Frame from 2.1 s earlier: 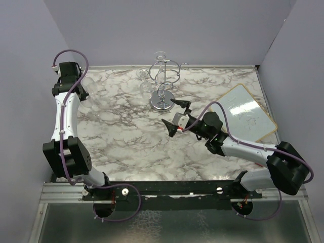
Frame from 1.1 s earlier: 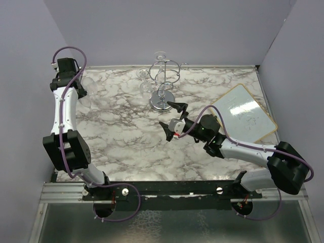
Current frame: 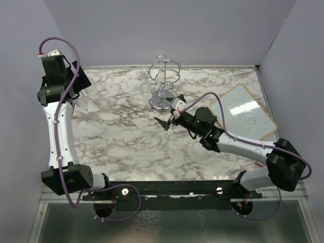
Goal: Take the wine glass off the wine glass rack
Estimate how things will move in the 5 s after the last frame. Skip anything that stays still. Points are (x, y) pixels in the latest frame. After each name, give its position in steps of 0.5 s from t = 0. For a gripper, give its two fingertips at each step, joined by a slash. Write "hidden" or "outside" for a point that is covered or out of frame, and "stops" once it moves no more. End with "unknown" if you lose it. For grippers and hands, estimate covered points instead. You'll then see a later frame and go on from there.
clear wine glass: (145, 84) (145, 84) (145, 84) (145, 84) (145, 84) (142, 85) (140, 84) (129, 78) (126, 76) (123, 81) (133, 94)
robot's left gripper: (67, 90)/(85, 81) (118, 79)/(131, 75) (133, 83)/(141, 76) (134, 73)/(141, 68) (138, 73)/(141, 70) (139, 72)/(140, 71) (139, 71)/(140, 70) (131, 65)/(131, 65) (128, 64)/(128, 63) (133, 92)/(134, 92) (140, 113)/(140, 114)
robot's right gripper: (154, 117)/(166, 99) (191, 92)/(206, 85) (190, 93)/(203, 89) (187, 97)/(199, 91) (187, 97)/(198, 91) (187, 97)/(199, 91) (187, 97)/(199, 91) (188, 97)/(199, 90) (188, 97)/(200, 90) (178, 111)/(183, 101) (157, 118)/(156, 106)

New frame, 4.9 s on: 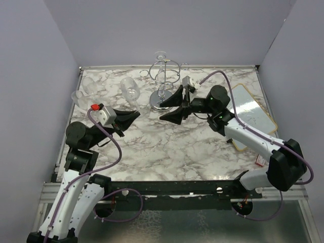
clear wine glass: (132, 93) (135, 96) (132, 97) (140, 104) (150, 117) (153, 119) (152, 119) (149, 122) (146, 121) (134, 116) (119, 110)
robot's left gripper: (139, 111)/(140, 112) (141, 116)/(141, 117) (141, 117)/(142, 117) (129, 99)/(142, 114) (124, 95)/(140, 94) (130, 106)/(142, 107) (134, 113)/(141, 114) (135, 117)/(140, 118) (136, 118)/(136, 118) (123, 111)/(123, 111) (105, 106)/(105, 106)
robot's right gripper: (160, 118)/(159, 106) (148, 125)/(146, 116) (144, 119)/(144, 118) (152, 126)/(152, 125) (166, 138)/(166, 137) (166, 131)/(166, 130) (166, 129)/(166, 129) (165, 130)/(165, 130) (165, 129)/(164, 127) (166, 139)/(166, 122) (174, 114)/(191, 105)

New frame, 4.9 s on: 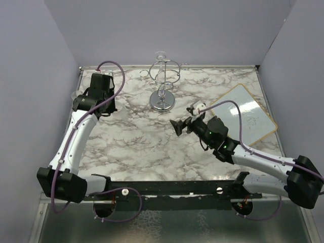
clear wine glass: (120, 112) (111, 99) (110, 95) (108, 92) (106, 87) (106, 87) hidden (106, 87) stops
robot's left gripper: (111, 108)/(111, 108) (101, 92)/(102, 92) (102, 89)/(102, 89) (101, 86)/(102, 86) (97, 81)/(103, 81) (97, 76)/(110, 74) (119, 80)/(131, 78) (141, 59)/(148, 55) (150, 55)/(156, 51) (154, 58)/(157, 54) (155, 56)/(156, 54)
robot's right gripper: (171, 120)/(186, 108) (176, 116)/(193, 108) (175, 118)/(191, 110) (175, 119)/(190, 110) (175, 119)/(191, 110) (177, 119)/(193, 110) (181, 114)/(199, 107) (189, 104)/(207, 99) (193, 98)/(211, 94) stops

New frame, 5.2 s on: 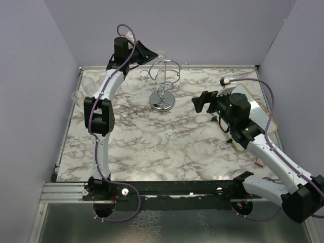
clear champagne flute: (161, 68) (161, 67) (161, 64) (161, 60) (152, 58) (133, 52) (122, 59) (125, 92) (141, 116) (147, 122) (150, 124)
robot's left gripper: (155, 55)/(156, 54) (156, 53)/(156, 53) (155, 52)/(155, 51) (155, 45)/(155, 44) (142, 43)/(142, 43) (128, 35)/(128, 35) (108, 45)/(108, 45) (117, 82)/(117, 82) (138, 110)/(139, 110) (143, 116)/(144, 116) (144, 119)/(145, 118)
robot's right gripper: (193, 98)/(211, 94) (194, 98)/(211, 94) (194, 97)/(212, 94) (195, 98)/(213, 94) (195, 98)/(212, 94) (190, 102)/(206, 97) (177, 112)/(188, 105) (165, 118)/(172, 115) (152, 118)/(154, 121) (152, 117)/(152, 118) (152, 121)/(152, 121)

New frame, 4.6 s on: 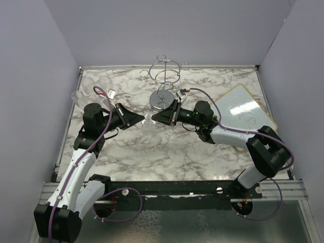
clear champagne flute: (148, 124) (150, 124) (168, 114) (170, 116) (165, 117) (161, 118) (161, 120) (161, 121) (160, 121) (159, 124) (157, 127)
robot's left gripper: (144, 117)/(144, 117) (143, 119)/(147, 118) (136, 114)/(145, 114) (136, 113)/(145, 112) (123, 103)/(135, 103) (132, 108)/(143, 110) (139, 118)/(147, 119) (138, 116)/(147, 118) (139, 113)/(146, 113) (145, 117)/(149, 117) (147, 121)/(148, 121)
robot's right gripper: (152, 117)/(152, 118) (153, 122)/(153, 123) (171, 128)/(171, 127) (185, 145)/(185, 143) (183, 143)/(183, 142) (183, 137)/(183, 137) (183, 137)/(182, 137) (183, 138)/(183, 138) (183, 138)/(182, 138) (181, 140)/(181, 140) (181, 143)/(180, 143)

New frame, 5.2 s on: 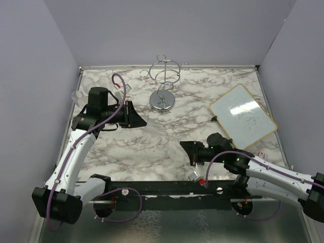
clear champagne flute: (157, 129) (155, 130) (151, 126) (129, 116) (109, 105) (103, 104) (102, 105) stops
robot's left gripper: (146, 123)/(147, 123) (145, 125)/(145, 125) (138, 121)/(139, 121) (116, 112)/(117, 112) (100, 97)/(101, 97) (96, 99)/(97, 99) (94, 100)/(95, 100) (93, 100)/(96, 99) (88, 93)/(99, 91) (91, 76)/(108, 73) (109, 64)/(129, 74)
robot's right gripper: (180, 144)/(180, 143) (180, 143)/(178, 142) (183, 144)/(173, 141) (171, 132)/(177, 113) (180, 103)/(198, 94) (180, 103)/(197, 96) (181, 104)/(198, 97) (181, 98)/(199, 91) (183, 97)/(200, 90) (191, 92)/(210, 86) (213, 81)/(236, 76)

